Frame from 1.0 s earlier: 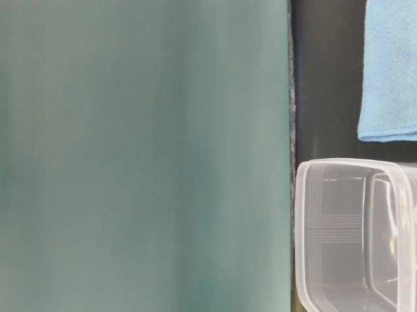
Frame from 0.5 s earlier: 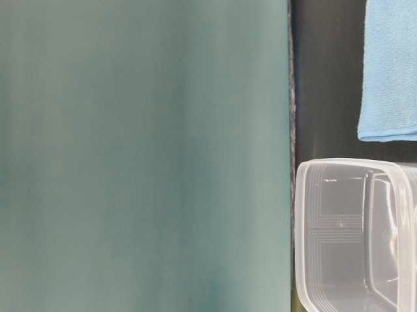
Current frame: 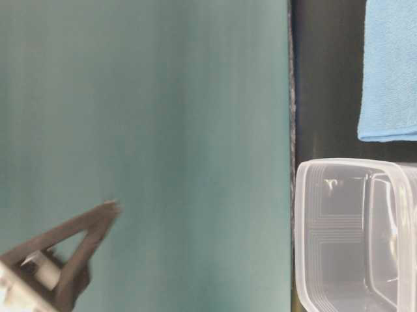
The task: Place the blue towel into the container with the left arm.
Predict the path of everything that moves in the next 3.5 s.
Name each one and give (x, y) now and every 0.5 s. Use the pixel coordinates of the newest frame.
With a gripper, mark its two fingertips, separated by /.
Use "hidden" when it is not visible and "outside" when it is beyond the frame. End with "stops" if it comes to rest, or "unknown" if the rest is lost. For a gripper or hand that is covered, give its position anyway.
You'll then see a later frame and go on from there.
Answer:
blue towel: (392, 62) (392, 62) (378, 56) (364, 49) (288, 77) (221, 193) (264, 244) (293, 246)
black robot gripper: (120, 208)/(116, 203) (284, 64)/(279, 60) (303, 53)/(298, 49) (321, 41)/(316, 39) (264, 74)/(259, 72) (201, 214)/(196, 211) (244, 261)/(239, 257) (273, 263)/(268, 259)

